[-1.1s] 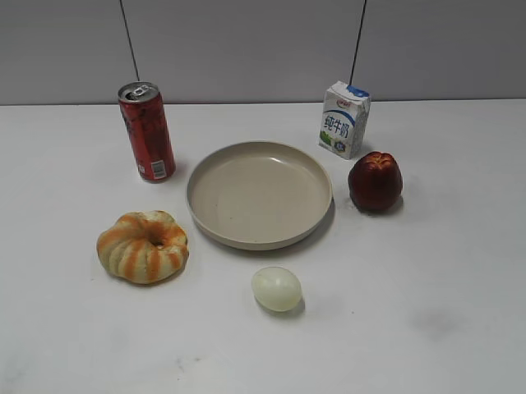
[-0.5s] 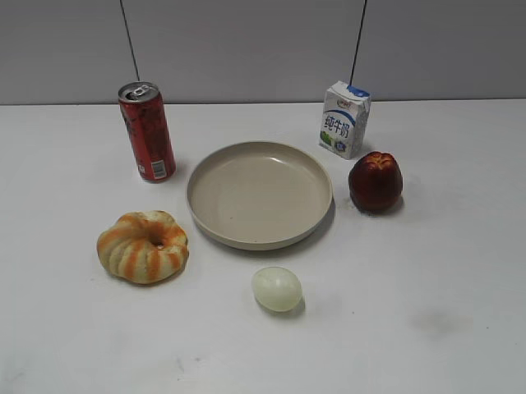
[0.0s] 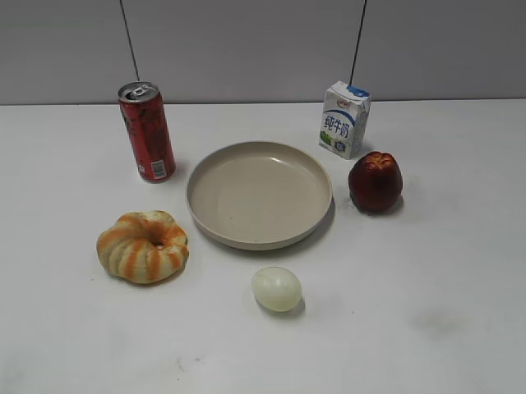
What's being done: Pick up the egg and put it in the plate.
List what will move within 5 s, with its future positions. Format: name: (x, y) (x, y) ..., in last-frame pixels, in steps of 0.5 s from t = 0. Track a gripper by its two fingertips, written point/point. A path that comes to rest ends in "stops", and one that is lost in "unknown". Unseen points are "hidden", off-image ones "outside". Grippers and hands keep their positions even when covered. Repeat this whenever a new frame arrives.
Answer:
pale white egg: (277, 289) (277, 289) (277, 289) (277, 289) hidden hidden hidden (261, 194) (258, 201) stops
robot's right gripper: outside (510, 180)/outside (318, 266)/(361, 251) (268, 293)/(301, 261) (268, 305)/(295, 278) (263, 299)/(287, 276) (249, 196)/(273, 177) (248, 209)/(271, 195) (240, 203)/(277, 181) (279, 109)/(329, 87) (469, 182)/outside

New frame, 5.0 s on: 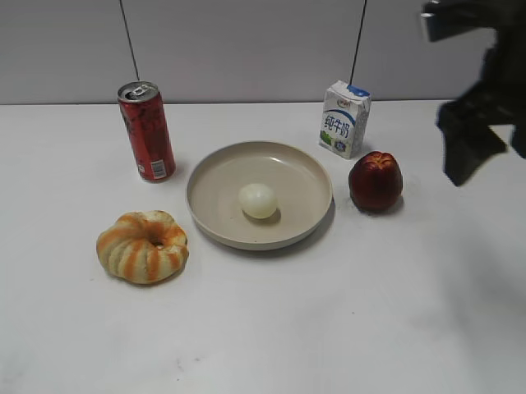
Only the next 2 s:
robot's right gripper: (451, 174)/(511, 154) outside outside outside outside

